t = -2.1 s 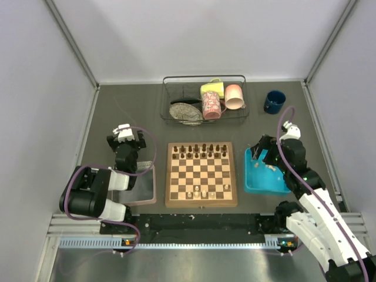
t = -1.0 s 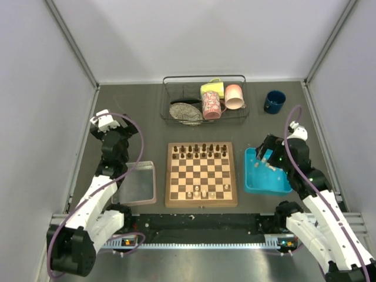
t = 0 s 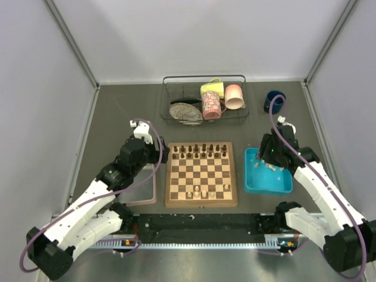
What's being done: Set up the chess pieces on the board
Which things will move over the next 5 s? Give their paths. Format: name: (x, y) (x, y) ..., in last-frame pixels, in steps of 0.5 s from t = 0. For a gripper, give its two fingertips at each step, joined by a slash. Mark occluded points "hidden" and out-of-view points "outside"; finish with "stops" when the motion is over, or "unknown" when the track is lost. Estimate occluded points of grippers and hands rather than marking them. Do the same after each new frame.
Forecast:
white pawn: (256, 165) (256, 165) (256, 165) (256, 165) (256, 165) (256, 165) (251, 157) hidden hidden hidden hidden
robot's left gripper: (152, 147)/(169, 148) (151, 151)/(167, 154) (148, 153)/(164, 157) (148, 153)/(164, 157) (148, 153)/(164, 157) (148, 154)/(164, 158) (147, 155)/(163, 160) (145, 154)/(161, 159) stops
robot's right gripper: (258, 156)/(269, 159) (256, 161)/(261, 163) (254, 164)/(260, 165) (254, 164)/(259, 165) (256, 163)/(258, 164) (257, 163)/(257, 163) (261, 152)/(262, 153) (229, 162)/(230, 162) (221, 174)/(222, 174) (221, 179)/(222, 179) (219, 183)/(220, 183)

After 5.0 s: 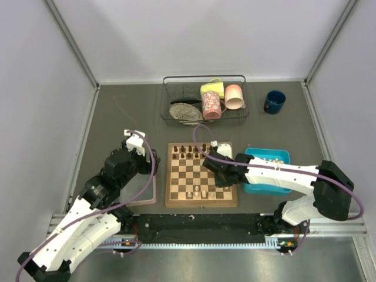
robot's right gripper: (219, 183)/(220, 183) (219, 185)/(220, 185) (219, 185)/(220, 185) (219, 185)/(220, 185) (219, 185)/(220, 185) (219, 185)/(220, 185) (219, 185)/(221, 185) (218, 185)/(223, 185) (216, 185)/(220, 185) (214, 176)/(221, 175) (249, 142)/(269, 149)

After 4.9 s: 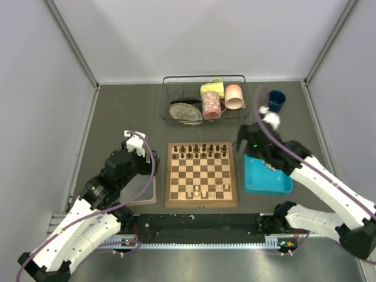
white knight: (268, 165) (268, 165) (268, 165) (268, 165) (268, 165) (267, 165) (267, 165) (265, 162) (262, 157) (258, 144) (255, 139)
white chess piece: (272, 168) (272, 168) (272, 168) (272, 168) (272, 168) (272, 168) (271, 168) (269, 167) (265, 163) (260, 151) (255, 146)
robot's left gripper: (143, 153)/(160, 159) (143, 153)/(160, 159) (143, 153)/(160, 159) (143, 153)/(160, 159) (143, 153)/(160, 158) (142, 153)/(160, 158) (142, 153)/(160, 158) (142, 153)/(160, 158) (145, 153)/(161, 159) (167, 141)/(182, 151) (218, 150)/(234, 168)
robot's right gripper: (234, 145)/(255, 150) (259, 149)/(276, 155) (268, 161)/(277, 165) (266, 163)/(273, 166) (268, 163)/(271, 164) (268, 163)/(270, 164) (268, 163)/(269, 164) (267, 162)/(268, 162) (264, 159)/(265, 159) (262, 145)/(263, 145) (259, 139)/(260, 139)

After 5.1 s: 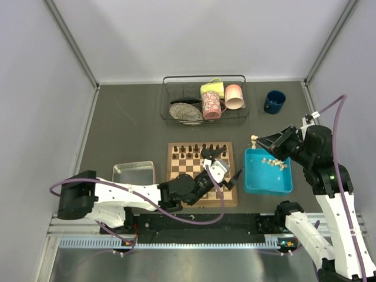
white knight: (254, 138) (252, 140) (252, 140) (253, 141) (253, 141) (253, 141) (253, 140) (253, 133) (244, 148) (231, 176) (222, 193)
white chess piece: (254, 145) (251, 147) (251, 148) (251, 148) (251, 148) (251, 148) (250, 148) (226, 149) (180, 145) (156, 144) (152, 149)
robot's left gripper: (226, 148)/(244, 167) (236, 141)/(256, 159) (238, 141)/(254, 153) (241, 142)/(255, 153) (247, 145)/(254, 151) (249, 147)/(252, 149) (250, 147)/(252, 149) (231, 157)/(233, 159) (166, 142)/(168, 143) (155, 145)/(157, 146) (151, 151)/(153, 151)
robot's right gripper: (258, 140)/(258, 140) (256, 142)/(256, 142) (257, 143)/(257, 143) (256, 143)/(257, 143) (257, 143)/(257, 143) (257, 143)/(257, 143) (257, 143)/(257, 144) (257, 129)/(258, 129) (250, 149)/(251, 149) (233, 185)/(233, 185) (225, 193)/(225, 193)

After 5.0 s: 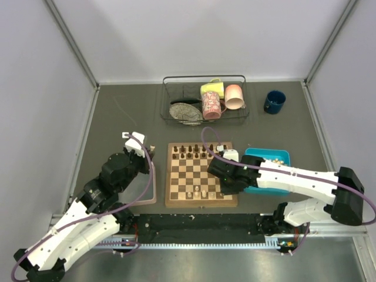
white chess piece: (152, 149) (153, 151) (153, 151) (153, 151) (154, 151) (154, 152) (154, 152) (154, 152) (154, 152) (155, 152) (171, 159)
robot's left gripper: (151, 151)/(153, 152) (151, 153)/(154, 154) (152, 153)/(154, 154) (152, 154)/(154, 154) (152, 154)/(155, 155) (153, 154)/(155, 155) (153, 154)/(155, 155) (153, 154)/(155, 155) (153, 154)/(155, 155) (153, 154)/(155, 155) (171, 162)/(173, 163)
robot's right gripper: (224, 193)/(225, 193) (222, 194)/(222, 194) (221, 194)/(221, 194) (220, 194)/(221, 194) (220, 194)/(221, 194) (221, 194)/(221, 194) (221, 194)/(221, 194) (221, 194)/(221, 194) (220, 195)/(224, 194) (218, 191)/(223, 190) (210, 171)/(218, 170)

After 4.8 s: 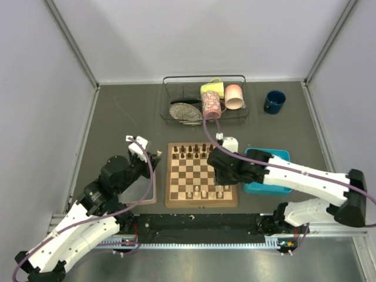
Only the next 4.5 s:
white chess piece: (159, 153) (187, 166) (197, 175) (197, 175) (197, 175) (198, 174) (199, 171) stops
robot's left gripper: (158, 156)/(160, 157) (185, 167)/(186, 169) (196, 176)/(197, 179) (198, 175)/(199, 178) (198, 175)/(198, 177) (184, 158)/(193, 179) (187, 158)/(193, 176) (193, 161)/(198, 176) (197, 163)/(201, 176) (199, 167)/(201, 173)
robot's right gripper: (216, 180)/(222, 180) (203, 168)/(212, 165) (196, 170)/(205, 168) (196, 172)/(202, 170) (199, 171)/(199, 171) (207, 169)/(207, 169) (206, 168)/(206, 168) (203, 164)/(203, 164) stops

